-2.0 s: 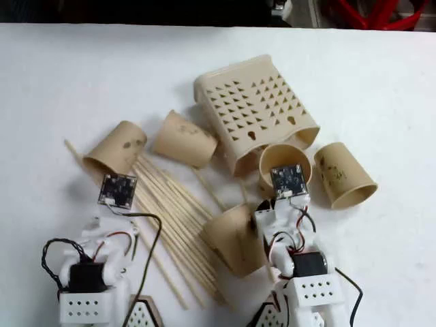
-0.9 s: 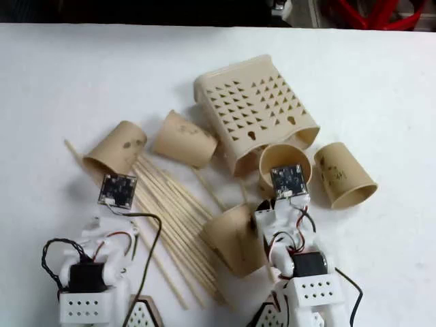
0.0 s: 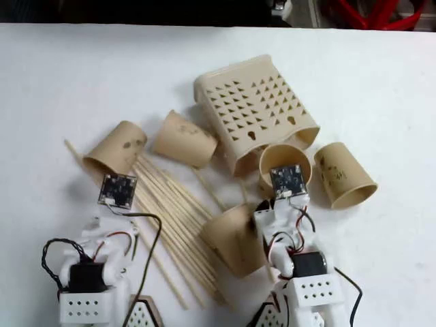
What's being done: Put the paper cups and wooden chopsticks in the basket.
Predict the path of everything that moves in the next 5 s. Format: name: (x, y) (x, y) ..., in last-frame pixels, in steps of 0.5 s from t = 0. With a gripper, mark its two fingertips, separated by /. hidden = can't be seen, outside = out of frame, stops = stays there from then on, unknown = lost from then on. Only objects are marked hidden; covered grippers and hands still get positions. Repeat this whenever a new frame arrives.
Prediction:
beige plastic basket: (255, 114) (255, 114) (255, 114) (255, 114) (251, 111) (243, 106) (248, 103) (246, 121) (244, 135) (245, 131) (251, 111)
brown paper cup: (284, 170) (284, 170) (293, 183) (297, 189) stops
brown paper cup: (184, 140) (184, 140) (184, 140) (184, 140) (180, 139) (174, 137) (175, 132) (174, 127) stops
left gripper: (111, 221)/(116, 223) (106, 208)/(112, 209) (108, 208)/(114, 210) stops
right gripper: (277, 204)/(283, 203) (276, 206)/(282, 205) (303, 182)/(312, 179) (302, 155)/(315, 143) (285, 139)/(299, 123) (269, 133)/(282, 116) (267, 118)/(277, 105) (274, 133)/(283, 122) (275, 151)/(289, 138) (280, 152)/(299, 139) (294, 136)/(316, 126)

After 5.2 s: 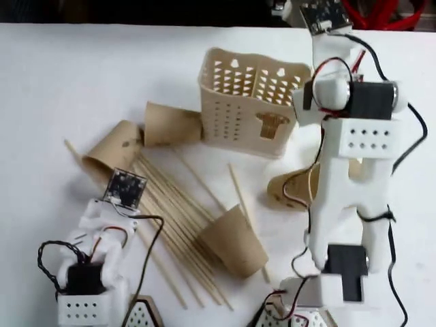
brown paper cup: (297, 189) (297, 189) (311, 167) (324, 145) (332, 120) (317, 81) (303, 70) (290, 77) (279, 91) stops
right gripper: (300, 129)/(324, 121) (304, 187)/(327, 176) (312, 172)/(330, 162) (319, 157)/(332, 148) (323, 138)/(332, 130) (308, 103)/(317, 95) (295, 90)/(304, 82) (283, 93)/(292, 84) (274, 107)/(300, 85) (309, 141)/(334, 121) (320, 173)/(347, 154)

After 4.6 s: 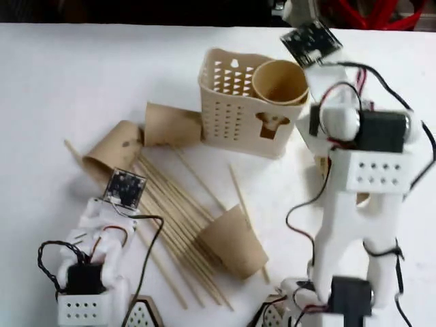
brown paper cup: (344, 176) (344, 176) (344, 176) (345, 170) (347, 165) (347, 159) (344, 151) (343, 122) (343, 87) (343, 52) (305, 57)
right gripper: (317, 149)/(343, 129) (321, 180)/(348, 160) (325, 210)/(354, 191) (330, 199)/(355, 187) (335, 189)/(355, 182) (338, 178)/(355, 175) (335, 167)/(351, 163) (332, 140)/(347, 135) (329, 109)/(343, 103) (326, 78)/(339, 70) (292, 75)/(305, 65)

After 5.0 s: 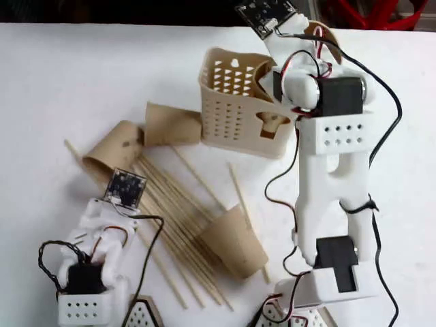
brown paper cup: (305, 57) (282, 82) hidden hidden hidden hidden (281, 85) (281, 85) (281, 85) (281, 85) hidden
brown paper cup: (233, 242) (233, 242) (233, 242) (233, 242) (233, 242) (233, 242) (233, 242) (231, 243) (219, 233) (204, 180) (236, 81)
right gripper: (292, 75)/(305, 65) (282, 91)/(309, 67) (273, 95)/(300, 71) (264, 100)/(290, 76) (250, 127)/(275, 105) (233, 169)/(257, 151) (215, 211)/(238, 197) (221, 219)/(234, 210) (219, 211)/(228, 206) (215, 174)/(223, 170) (259, 85)/(266, 85)

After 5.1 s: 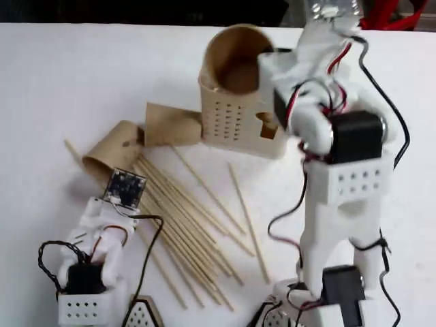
brown paper cup: (242, 61) (279, 42) (279, 70) (281, 79) stops
brown paper cup: (115, 152) (115, 152) (115, 152) (115, 152) (115, 152) (115, 152) (114, 151) (113, 150) (105, 142) (80, 132) (81, 103)
left gripper: (110, 208)/(116, 211) (112, 208)/(117, 211) (112, 208)/(117, 211) (109, 209)/(115, 211) (97, 210)/(105, 211) (90, 204)/(102, 205) (92, 188)/(108, 188) (93, 173)/(115, 170) (93, 157)/(105, 156) (81, 141)/(88, 141) (84, 120)/(90, 121)
right gripper: (268, 67)/(275, 67) (303, 49)/(311, 50) (296, 76)/(308, 77) (284, 117)/(307, 115) (272, 153)/(290, 150) (266, 174)/(282, 171) (270, 173)/(285, 170) (273, 172)/(289, 169) (275, 171)/(290, 168) (280, 170)/(295, 168) (305, 164)/(319, 164)

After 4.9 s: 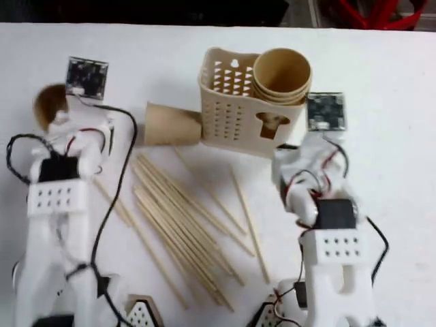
brown paper cup: (68, 111) (132, 73) (196, 35) (261, 65) (272, 60) (279, 64) (282, 73) stops
left gripper: (72, 127)/(78, 127) (129, 94)/(135, 96) (187, 62)/(192, 65) (250, 87)/(255, 91) (258, 78)/(263, 84) (261, 73)/(270, 82) (224, 78)/(241, 91) (147, 92)/(167, 104) (129, 110)/(147, 125) (139, 122)/(157, 140) (152, 127)/(166, 142)
right gripper: (301, 165)/(315, 165) (321, 160)/(333, 163) (341, 155)/(352, 161) stops

